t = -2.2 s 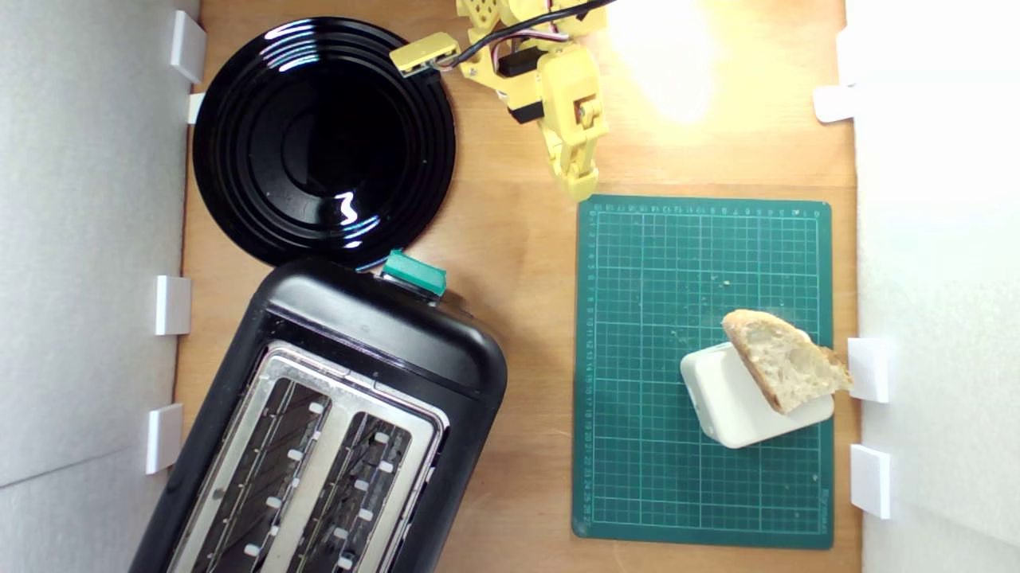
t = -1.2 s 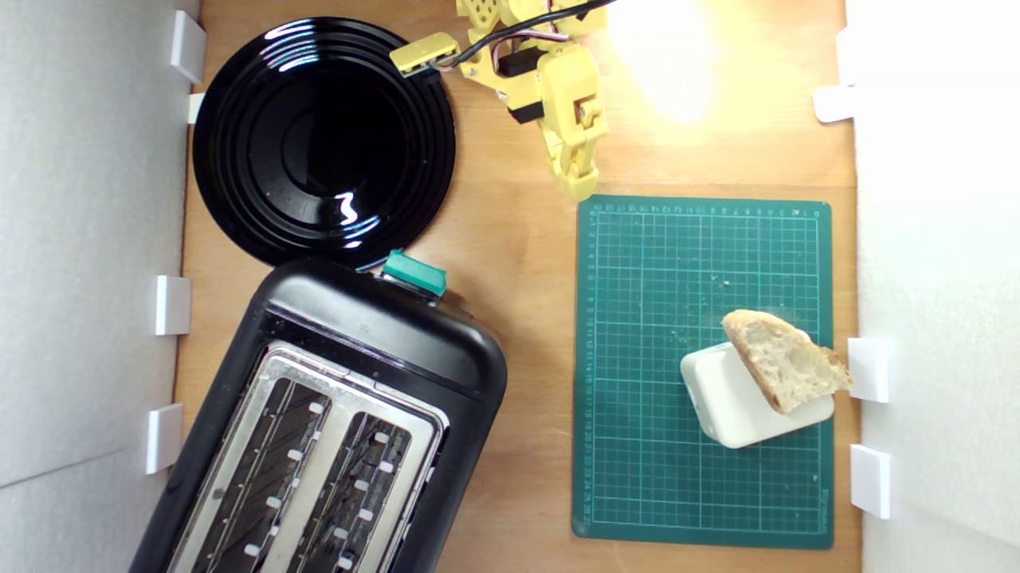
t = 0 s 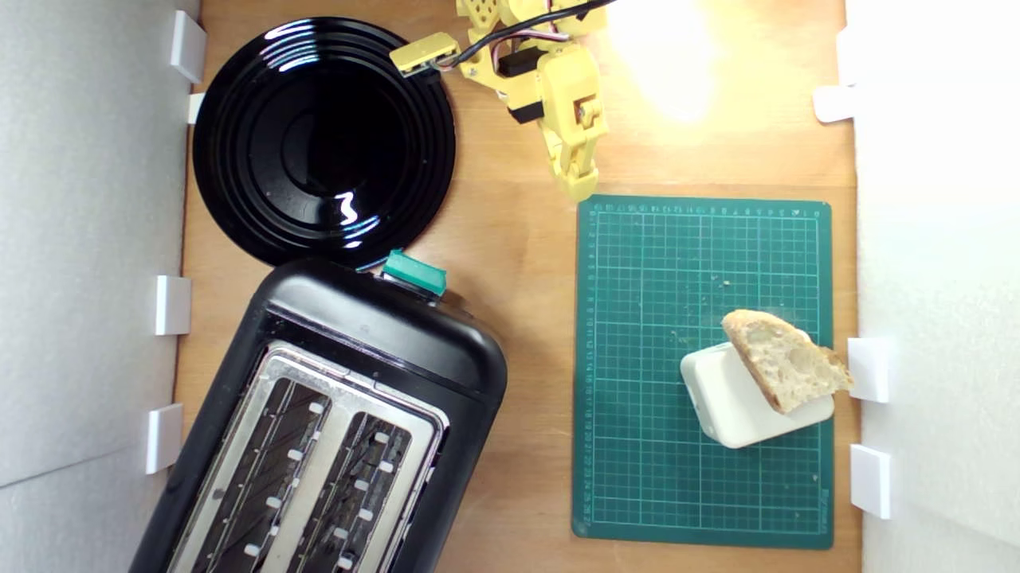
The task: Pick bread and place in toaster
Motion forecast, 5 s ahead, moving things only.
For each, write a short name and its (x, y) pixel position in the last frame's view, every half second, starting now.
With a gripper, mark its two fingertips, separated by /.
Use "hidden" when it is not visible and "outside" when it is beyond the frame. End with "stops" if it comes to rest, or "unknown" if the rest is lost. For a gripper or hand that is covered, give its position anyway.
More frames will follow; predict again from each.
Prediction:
yellow gripper: (572, 194)/(582, 197) (572, 194)/(582, 197) (585, 199)/(596, 202) (607, 206)/(620, 209) (630, 213)/(644, 216) (630, 227)/(645, 231) (634, 237)/(651, 241) (642, 246)/(658, 250) (661, 252)/(684, 258) (673, 265)/(708, 275) (686, 274)/(728, 285)

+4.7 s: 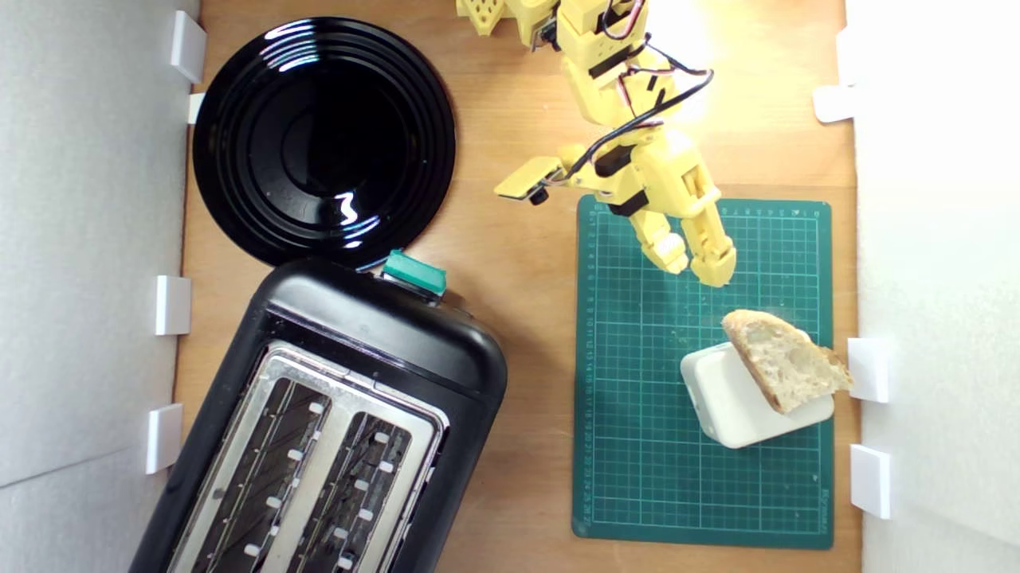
yellow gripper: (677, 271)/(717, 283) (692, 277)/(735, 286) (695, 291)/(736, 302) (701, 301)/(749, 312) (707, 310)/(760, 322) (714, 317)/(768, 328) (725, 318)/(778, 329) (724, 325)/(778, 336) (728, 329)/(784, 341) (733, 332)/(790, 343) (741, 331)/(779, 341)

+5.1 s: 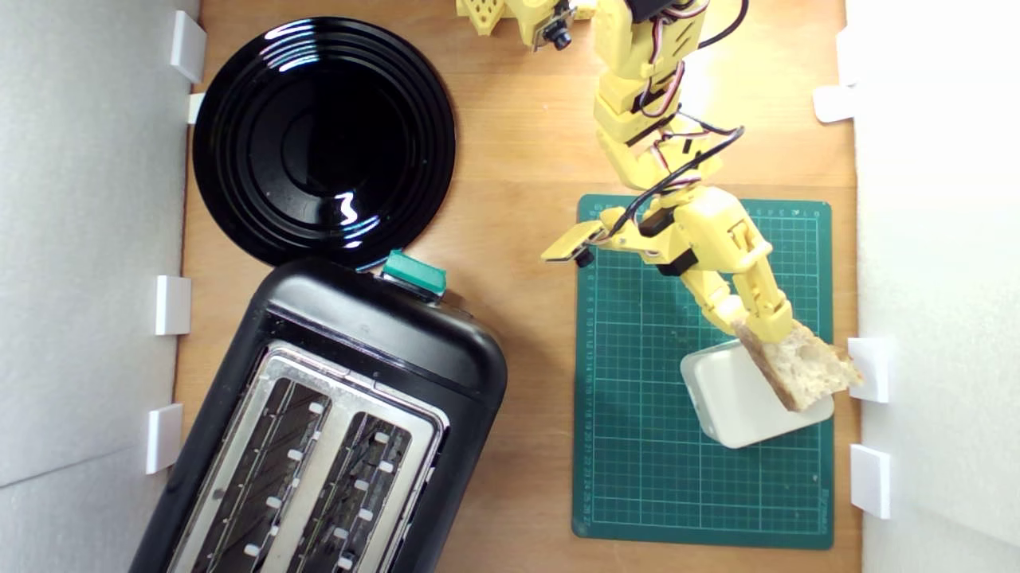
slice of bread: (797, 363) (802, 366) (803, 366) (792, 376) (769, 402) (745, 429) (722, 455) (610, 434) (523, 407) (451, 385) (391, 369)
yellow gripper: (743, 331)/(776, 341) (746, 331)/(779, 339) (747, 331)/(781, 339) (739, 337)/(773, 349) (709, 354)/(748, 362) (679, 371)/(723, 376) (649, 388)/(698, 390) (541, 354)/(605, 353) (472, 339)/(539, 349) (407, 311)/(476, 325) (355, 295)/(422, 314)

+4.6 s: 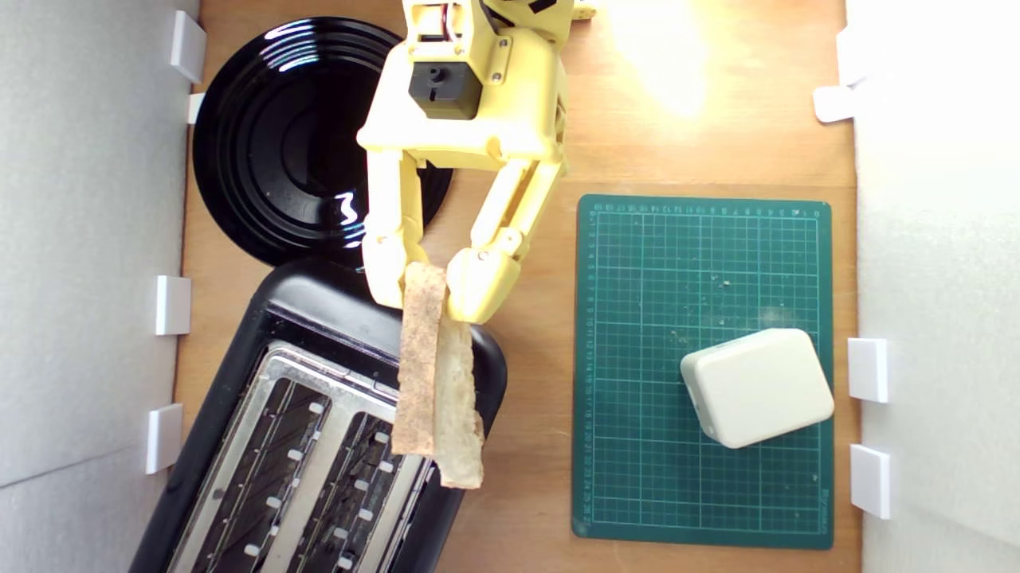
slice of bread: (437, 380) (379, 366) (322, 352) (276, 340) (279, 339) (280, 338) (279, 341) (277, 347) (268, 363) (266, 384) (263, 396)
yellow gripper: (394, 306)/(464, 320) (345, 292)/(412, 313) (297, 278)/(360, 306) (258, 268)/(318, 301) (257, 269)/(317, 304) (256, 272)/(315, 307) (255, 278)/(314, 313) (253, 283)/(312, 318) (244, 299)/(301, 334) (244, 320)/(301, 355) (242, 333)/(295, 369)

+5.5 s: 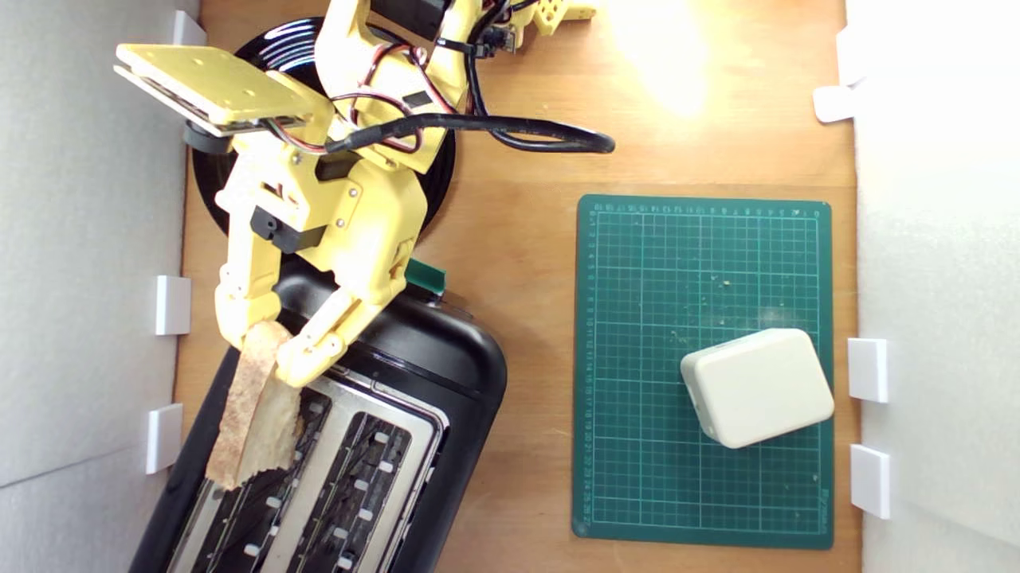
slice of bread: (257, 409) (256, 416) (255, 424) (253, 430) (264, 442) (292, 455) stops
yellow gripper: (237, 345)/(288, 384) (239, 352)/(287, 392) (240, 359)/(286, 401) (249, 363)/(295, 406) (265, 367)/(313, 408) (289, 361)/(336, 398) (393, 312)/(440, 339) (516, 261)/(549, 268) (536, 235)/(563, 242) (557, 210)/(577, 215) (574, 190)/(588, 195)

